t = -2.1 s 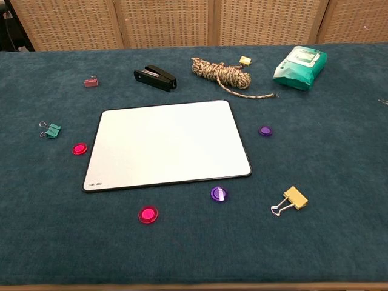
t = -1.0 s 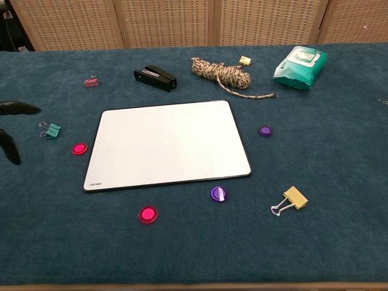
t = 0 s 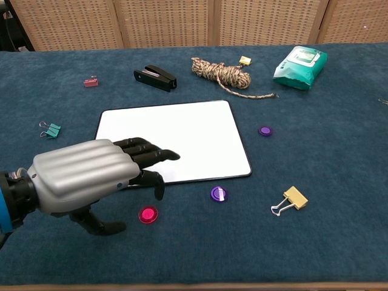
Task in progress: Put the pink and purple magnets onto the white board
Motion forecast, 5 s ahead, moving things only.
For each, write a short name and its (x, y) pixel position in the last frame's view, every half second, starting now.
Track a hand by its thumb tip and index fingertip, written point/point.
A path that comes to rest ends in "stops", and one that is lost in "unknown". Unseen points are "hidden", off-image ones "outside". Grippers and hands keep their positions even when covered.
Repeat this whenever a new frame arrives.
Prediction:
pink round magnet: (148, 215) (148, 215) (148, 215) (148, 212) (141, 187) (129, 146) (136, 156) stops
left robot hand: (125, 226)/(159, 199) (130, 225)/(161, 199) (136, 226)/(161, 206) (141, 221)/(159, 208) (135, 195)/(151, 183) (124, 155)/(138, 142) (108, 153)/(125, 134) (67, 143)/(82, 125) (70, 155)/(85, 133) (75, 158)/(88, 141) (77, 154)/(87, 141)

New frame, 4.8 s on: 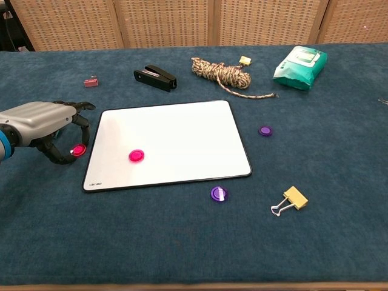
pink round magnet: (78, 150) (82, 142) (98, 155) (103, 156) stops
left robot hand: (75, 158)/(85, 145) (79, 150)/(89, 136) (95, 162)/(105, 149) (100, 164)/(110, 151) (93, 154)/(113, 124) (89, 147)/(116, 105) outside outside outside outside outside
right robot hand: outside outside outside outside outside outside outside (343, 130)/(309, 75) (286, 140)/(253, 96) (269, 127)/(252, 105) (263, 133)/(247, 113)

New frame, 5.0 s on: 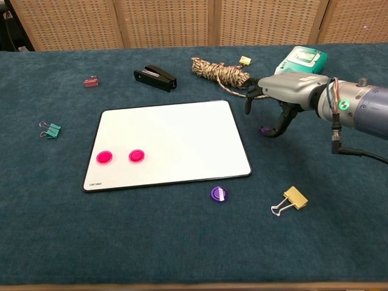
purple round magnet: (265, 131) (265, 131) (265, 131) (265, 131) (265, 130) (264, 127) (224, 126) (195, 129) (200, 138) stops
right robot hand: (263, 133)/(247, 113) (266, 136)/(251, 119) (269, 138)/(256, 122) (269, 136)/(259, 124) (268, 135)/(260, 126) (266, 134)/(258, 124) (227, 133)/(218, 122) (199, 137)/(188, 122) (210, 151)/(184, 114) (243, 164)/(216, 135) (244, 196)/(217, 169)

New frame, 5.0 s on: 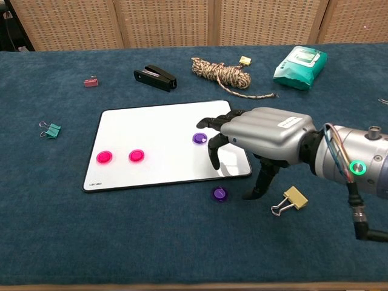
purple round magnet: (219, 194) (219, 194) (219, 194) (219, 194) (220, 196) (218, 194) (204, 168) (194, 149) (180, 139) (168, 134) (166, 135)
right robot hand: (244, 196)/(217, 169) (243, 204)/(219, 176) (238, 204)/(218, 180) (235, 205)/(217, 184) (230, 203)/(217, 189) (226, 199)/(216, 186) (212, 174)/(203, 160) (201, 155)/(194, 142) (186, 144)/(181, 132) (174, 140)/(170, 129) (171, 141)/(168, 130)

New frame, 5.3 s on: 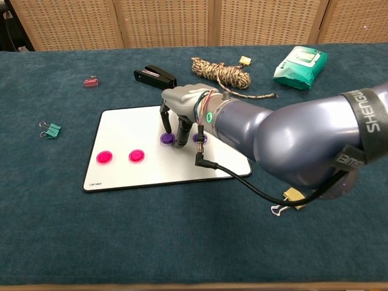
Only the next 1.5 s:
right robot hand: (173, 144)/(169, 132) (172, 142)/(167, 131) (168, 131)/(157, 117) (164, 107)/(149, 90)

